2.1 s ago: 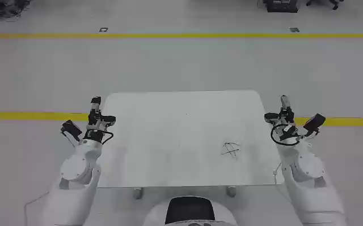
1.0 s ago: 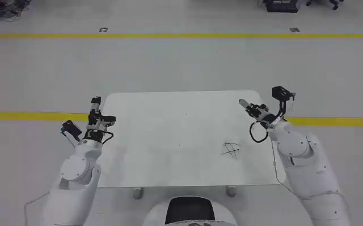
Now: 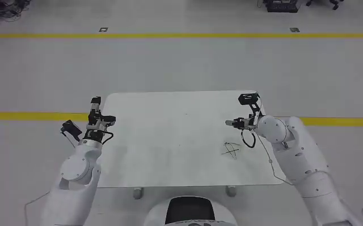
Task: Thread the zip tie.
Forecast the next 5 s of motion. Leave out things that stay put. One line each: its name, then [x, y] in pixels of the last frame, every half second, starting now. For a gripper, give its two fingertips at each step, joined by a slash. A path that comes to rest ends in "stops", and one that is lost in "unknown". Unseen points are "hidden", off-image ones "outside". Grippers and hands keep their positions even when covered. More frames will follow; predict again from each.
robot's right gripper: [225, 123]/[251, 120] [221, 142]/[246, 133] [221, 146]/[246, 136] [219, 147]/[244, 137] [217, 148]/[241, 138] [218, 150]/[241, 138] [220, 154]/[242, 140] [221, 152]/[242, 141] [227, 148]/[236, 143] [227, 148]/[233, 144] [227, 150]/[232, 147]

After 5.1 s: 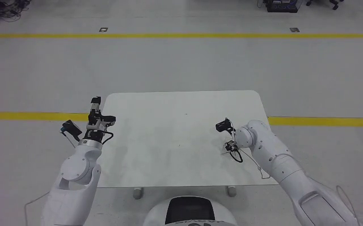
black zip tie: [229, 150] [229, 150] [229, 150] [229, 150] [229, 150] [229, 150] [229, 150] [231, 149] [229, 149] [224, 148] [218, 146]
robot's right gripper: [227, 150]/[231, 147] [226, 150]/[230, 148] [226, 149]/[230, 148] [226, 150]/[229, 148] [226, 149]/[228, 148] [227, 149]/[228, 148] [227, 148]/[227, 148] [229, 145]/[229, 145] [228, 146]/[228, 146] [223, 148]/[223, 148] [217, 141]/[217, 141]

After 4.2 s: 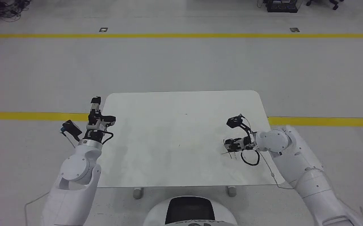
black zip tie: [227, 149] [221, 147] [215, 145] [209, 142] [210, 139] [211, 135] [210, 135] [212, 135] [213, 134] [213, 135] [212, 137]
robot's left gripper: [110, 117]/[96, 98] [110, 117]/[96, 98] [110, 117]/[96, 98] [110, 117]/[96, 98] [110, 117]/[96, 98] [110, 117]/[96, 98] [110, 117]/[96, 98] [120, 118]/[111, 99] [150, 128]/[150, 111] [167, 139]/[168, 121] [179, 142]/[182, 125]
robot's right gripper: [225, 147]/[225, 147] [223, 148]/[223, 148] [212, 140]/[212, 140] [208, 139]/[208, 139] [213, 136]/[213, 136] [214, 130]/[214, 130] [210, 131]/[210, 131] [211, 131]/[211, 131] [216, 129]/[216, 129] [213, 132]/[213, 132] [214, 134]/[214, 134]

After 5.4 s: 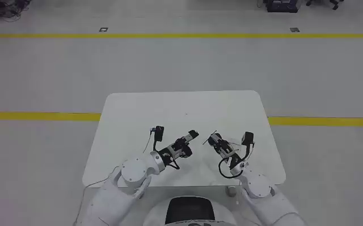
black zip tie: [209, 137] [209, 138] [207, 138] [204, 139] [203, 137] [202, 136] stops
robot's left gripper: [188, 149]/[196, 132] [191, 150]/[199, 133] [196, 155]/[203, 138] [197, 156]/[203, 137] [197, 151]/[201, 134] [197, 145]/[199, 131] [196, 145]/[199, 131] [197, 145]/[197, 129] [199, 141]/[200, 133] [198, 139]/[199, 133] [198, 138]/[199, 135]
robot's right gripper: [211, 134]/[211, 134] [210, 135]/[210, 135] [208, 135]/[208, 135] [205, 136]/[205, 136] [202, 134]/[202, 134] [204, 132]/[204, 132] stops

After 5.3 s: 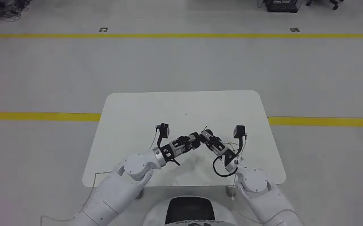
black zip tie: [200, 135] [199, 136] [199, 136] [192, 138] [196, 144] [192, 150] stops
robot's left gripper: [199, 138]/[199, 135] [198, 136]/[198, 136] [198, 137]/[198, 137] [193, 138]/[193, 138] [195, 144]/[195, 143] [190, 151]/[190, 151] [194, 158]/[194, 158] [195, 157]/[195, 156] [194, 153]/[194, 153] [193, 151]/[193, 151] [191, 152]/[191, 151]
robot's right gripper: [201, 131]/[201, 132] [201, 131]/[201, 132] [201, 132]/[201, 132] [213, 127]/[208, 139] [215, 127]/[209, 140] [221, 138]/[210, 152] [220, 137]/[210, 151] [221, 138]/[210, 153] [219, 138]/[206, 154] [215, 140]/[203, 154] [206, 142]/[203, 147]

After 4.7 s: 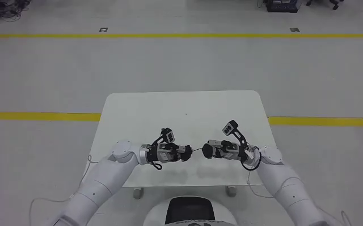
black zip tie: [195, 150] [195, 152] [195, 151] [196, 150] [197, 148] [198, 149] [199, 149] [199, 148] [199, 148] [198, 145] [198, 142]
robot's left gripper: [192, 151]/[192, 151] [191, 152]/[191, 152] [192, 153]/[192, 152] [191, 151]/[191, 150] [190, 150]/[190, 150] [191, 151]/[191, 151] [191, 162]/[188, 144] [193, 165]/[191, 142] [201, 166]/[199, 144] [202, 160]/[201, 142] [201, 157]/[200, 139]
robot's right gripper: [210, 141]/[202, 151] [206, 142]/[203, 147] [205, 145]/[202, 148] [204, 147]/[204, 148] [205, 147]/[204, 148] [205, 147]/[205, 147] [207, 146]/[207, 146] [208, 144]/[208, 145] [208, 146]/[207, 146] [208, 144]/[208, 144] [206, 140]/[206, 140]

